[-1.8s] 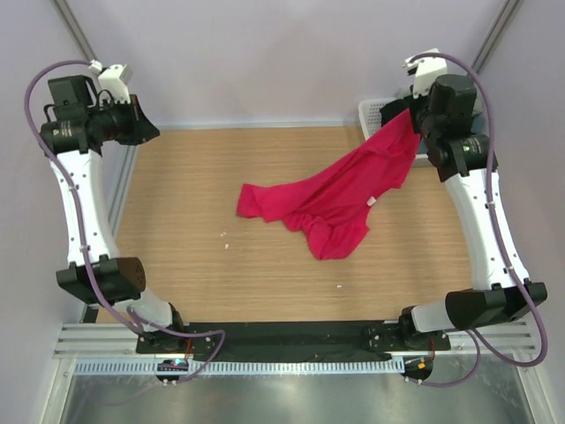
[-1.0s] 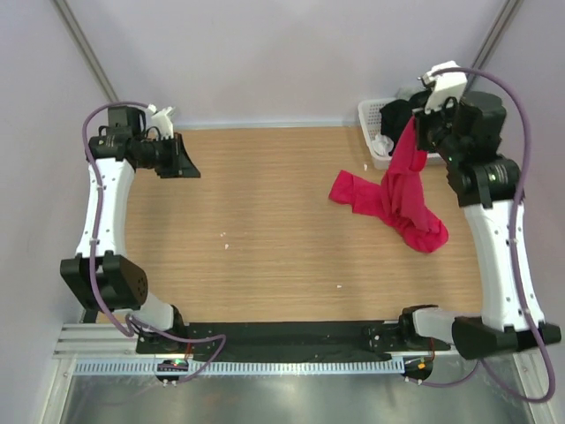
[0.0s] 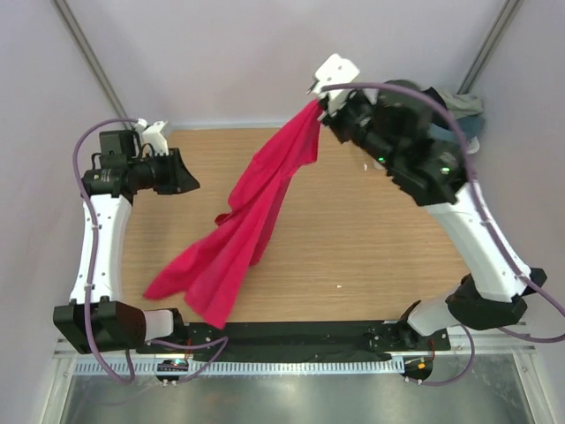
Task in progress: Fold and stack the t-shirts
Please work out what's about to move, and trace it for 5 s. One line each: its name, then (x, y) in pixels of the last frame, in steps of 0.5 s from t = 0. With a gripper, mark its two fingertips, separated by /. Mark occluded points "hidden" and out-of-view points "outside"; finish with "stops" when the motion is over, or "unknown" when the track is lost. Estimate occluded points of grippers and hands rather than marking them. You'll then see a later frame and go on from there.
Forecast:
red t-shirt: (241, 225) (251, 252) (275, 230) (287, 219) (288, 217) (288, 218) (288, 218) (288, 218) (291, 204) (291, 188) (297, 157)
robot's left gripper: (193, 184)/(199, 184) (219, 221)/(227, 223) (261, 247)/(268, 254) (299, 249)/(309, 252) (304, 255)/(314, 255) (305, 257)/(311, 257) (306, 258)/(309, 258) (310, 266)/(311, 266) (290, 232)/(290, 232) (245, 179)/(245, 179) (172, 133)/(172, 133)
robot's right gripper: (321, 102)/(321, 102) (326, 145)/(326, 145) (340, 136)/(340, 136) (346, 138)/(346, 138) (350, 133)/(350, 133) (351, 135)/(351, 135) (353, 139)/(353, 139) (354, 137)/(354, 137) (364, 127)/(364, 127) (379, 104)/(379, 104) (428, 57)/(428, 57)

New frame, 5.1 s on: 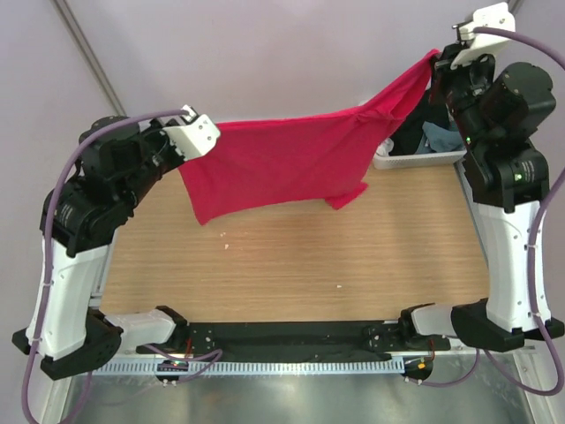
red t-shirt: (298, 153) (314, 163) (321, 174) (305, 163) (305, 146) (314, 182) (305, 248) (291, 248) (290, 217) (289, 214) (289, 210)
robot's left gripper: (167, 131)/(167, 131) (142, 116)/(142, 116) (144, 114)/(144, 114) (156, 110)/(156, 110) (140, 119)/(140, 119) (106, 123)/(106, 123) (183, 162)/(183, 162) (207, 176)/(207, 176) (207, 150)/(207, 150) (205, 153)/(205, 153) (199, 147)/(199, 147)
robot's right gripper: (434, 53)/(434, 53) (465, 44)/(465, 44) (489, 35)/(489, 35) (426, 53)/(426, 53) (448, 61)/(448, 61) (517, 72)/(517, 72) (392, 107)/(392, 107) (340, 150)/(340, 150) (343, 130)/(343, 130) (340, 125)/(340, 125) (347, 105)/(347, 105)

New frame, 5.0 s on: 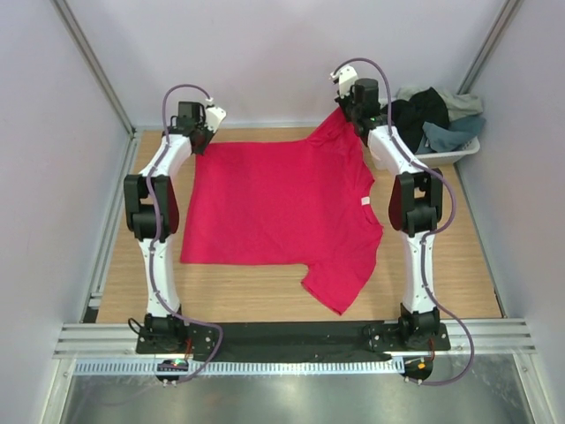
red t-shirt: (289, 208) (290, 219) (290, 221) (290, 224) (290, 229) stops
robot's left gripper: (199, 147)/(199, 147) (195, 163)/(195, 163) (194, 163)/(194, 163) (193, 169)/(194, 169) (195, 183)/(195, 183) (197, 203)/(197, 203) (193, 211)/(202, 217) (195, 183)/(212, 189) (218, 209)/(233, 215) (219, 214)/(232, 219) (219, 216)/(232, 221)
robot's right gripper: (347, 105)/(347, 105) (341, 138)/(341, 138) (348, 146)/(348, 146) (354, 161)/(354, 161) (355, 175)/(355, 175) (353, 198)/(353, 198) (349, 208)/(359, 202) (338, 179)/(350, 171) (318, 208)/(324, 203) (323, 223)/(328, 218) (329, 213)/(334, 208)

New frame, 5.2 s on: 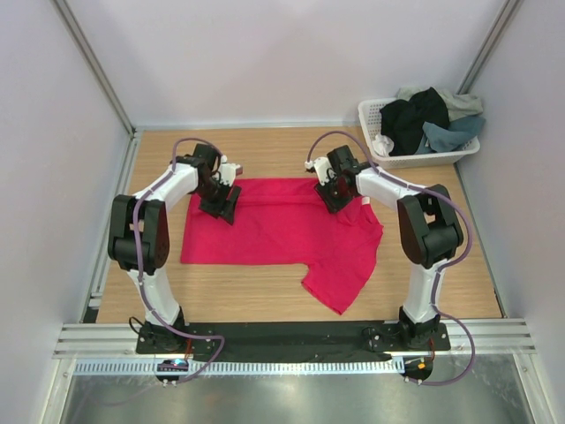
robot's right gripper: (329, 211)/(334, 207) (326, 209)/(331, 205) (324, 211)/(327, 208) (326, 210)/(326, 210) (316, 214)/(316, 214) (309, 218)/(311, 215) (339, 207)/(349, 204) (346, 224)/(355, 223) (342, 229)/(350, 229) stops

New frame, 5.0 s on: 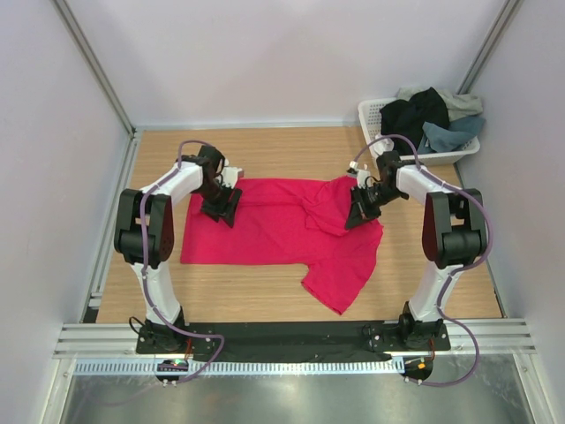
red t-shirt: (290, 230) (290, 230) (290, 230) (289, 228) (289, 223) (288, 217) (287, 208) stops
robot's left gripper: (219, 221)/(232, 225) (220, 206)/(233, 211) (210, 186)/(225, 190) (198, 186)/(213, 189) (193, 183)/(209, 186) (189, 175)/(205, 177) (185, 168)/(202, 171) (176, 156)/(195, 159) (190, 198)/(208, 207) (185, 222)/(202, 235) (182, 223)/(199, 236)
robot's right gripper: (346, 228)/(346, 228) (347, 203)/(354, 202) (344, 182)/(351, 181) (352, 190)/(360, 188) (354, 184)/(362, 182) (355, 182)/(363, 180) (348, 169)/(357, 166) (349, 167)/(360, 163) (356, 204)/(365, 197) (352, 258)/(356, 245) (334, 273)/(335, 261)

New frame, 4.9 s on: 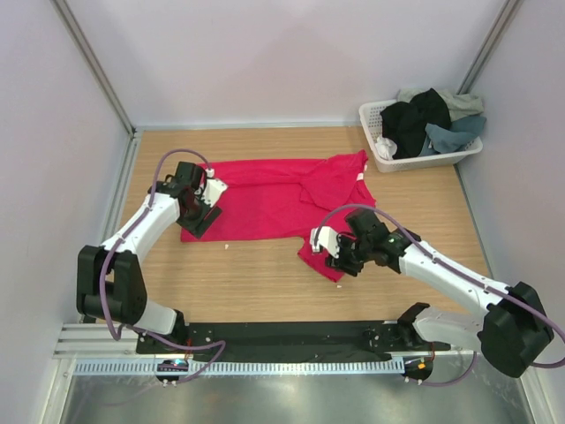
red t-shirt: (286, 207) (286, 207) (286, 207) (286, 206) (285, 205) (285, 205) (284, 203) (282, 201) (280, 198) (279, 192) (279, 184)
robot's left gripper: (183, 222)/(199, 235) (182, 224)/(199, 236) (182, 227)/(199, 239) (174, 231)/(193, 242) (172, 244)/(189, 249) (175, 241)/(188, 241) (186, 242)/(187, 242) (180, 237)/(180, 237) (177, 230)/(177, 230) (174, 205)/(174, 205) (174, 185)/(179, 185)
robot's right gripper: (335, 270)/(337, 257) (336, 282)/(336, 271) (333, 285)/(333, 274) (335, 279)/(335, 279) (329, 256)/(329, 256) (328, 252)/(328, 252) (332, 248)/(332, 248) (341, 233)/(341, 233) (343, 203)/(343, 203) (341, 162)/(341, 162) (331, 139)/(331, 139)

